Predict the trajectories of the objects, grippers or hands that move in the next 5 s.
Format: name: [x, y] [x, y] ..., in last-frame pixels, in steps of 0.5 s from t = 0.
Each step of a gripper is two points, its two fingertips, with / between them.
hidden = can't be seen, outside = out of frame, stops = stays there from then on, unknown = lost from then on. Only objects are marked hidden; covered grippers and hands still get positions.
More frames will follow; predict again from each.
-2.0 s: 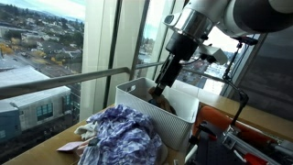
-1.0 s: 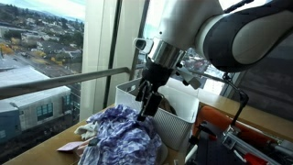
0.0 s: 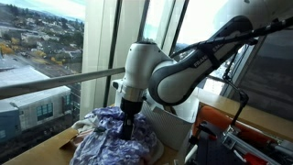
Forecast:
purple checkered garment: [115, 139] [113, 132] [114, 130] [114, 131] [114, 131] [115, 131] [116, 131] [117, 115] [124, 77] [133, 59] [145, 60]
peach garment: [112, 150] [114, 147] [116, 146] [116, 147] [116, 147] [117, 147] [118, 146] [122, 132] [132, 94] [141, 48] [152, 2]
off-white cloth: [118, 137] [118, 132] stops
white plastic basket: [157, 113] [160, 110] [162, 108] stops
gripper: [126, 126]/[124, 141] [133, 107]/[132, 110] [140, 91]/[140, 91] [139, 81]/[139, 82] [134, 102]/[134, 112] [128, 136]/[128, 158] [131, 145]/[130, 159] [134, 129]/[133, 131] [146, 80]/[145, 81] outside outside

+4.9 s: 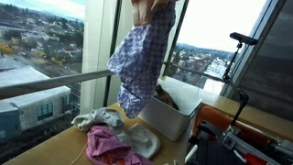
purple checkered garment: [141, 62] [170, 46] [179, 55] [178, 71] [177, 81] [175, 84] [171, 88] [166, 93] [165, 98] stops
peach garment: [149, 2] [175, 1] [186, 10] [185, 35] [180, 64] [176, 74] [171, 82] [165, 89] hidden hidden hidden
gripper: outside outside outside [199, 13]/[198, 12] [188, 41]/[188, 39] [185, 53]/[184, 53] [180, 60]/[179, 59] [175, 59]/[172, 56] [169, 53]/[164, 47] [153, 70]/[149, 70] [136, 86]/[135, 98]

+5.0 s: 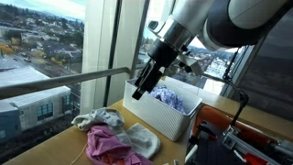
off-white cloth: [119, 130] [119, 130] [119, 130] [120, 131] [119, 130] [121, 124] [125, 107] [144, 72] [162, 49] [169, 73] [168, 89]
pink and orange garment: [114, 149] [114, 149] [114, 150] [114, 150] [115, 150] [116, 147] [118, 144] [114, 144] [111, 144] stops
gripper: [136, 86]/[135, 98] [119, 101]/[117, 117] [111, 113]/[109, 129] [109, 124]/[107, 140] [109, 125]/[107, 134] [116, 117]/[115, 119] [126, 89]/[125, 90] [146, 40]/[145, 40] [170, 27]/[170, 27] [174, 55]/[173, 55] [174, 82]/[173, 83]

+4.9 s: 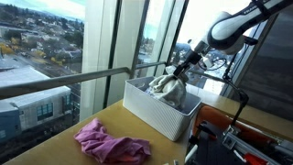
pink and orange garment: [111, 144] [111, 144] [111, 144] [111, 144] [111, 144] [111, 144] [112, 143] [112, 133] [113, 115] [132, 71] [152, 59]
gripper: [174, 80]/[174, 80] [174, 83]/[171, 84] [170, 56]/[164, 56] [157, 63]/[151, 64] [145, 90]/[139, 100] [132, 123]/[127, 142] [116, 138]/[109, 160] [114, 143]/[112, 152] [117, 116]/[116, 117] [135, 66]/[134, 66] [158, 56]/[157, 56]

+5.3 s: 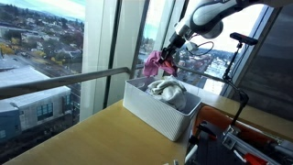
off-white cloth: [168, 92] [169, 96] [170, 100] stops
pink and orange garment: [159, 65] [164, 78] [169, 91] stops
gripper: [161, 63]/[160, 64] [169, 85]/[168, 86] [169, 99]/[168, 99] [168, 86]/[164, 89] [172, 69]/[165, 72] [178, 86]/[172, 95] [193, 126]/[191, 149] [189, 153]/outside outside outside outside

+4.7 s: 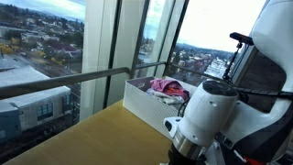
off-white cloth: [169, 99] [169, 99] [169, 99] [169, 99] [169, 99] [172, 102] [174, 103] stops
pink and orange garment: [170, 89] [170, 89] [170, 89] [170, 89] [170, 89] [172, 93] stops
red plush radish with green leaves: hidden [160, 163] [150, 134] [148, 87] [155, 71] [155, 84] [153, 93] [151, 90] stops
gripper: outside outside [149, 134]/[148, 136] [150, 76]/[150, 76] [158, 63]/[158, 63] [156, 89]/[156, 89] [155, 102]/[153, 103] [155, 87]/[149, 90] [162, 68]/[154, 69] [170, 58]/[162, 53] [172, 58]/[164, 53]

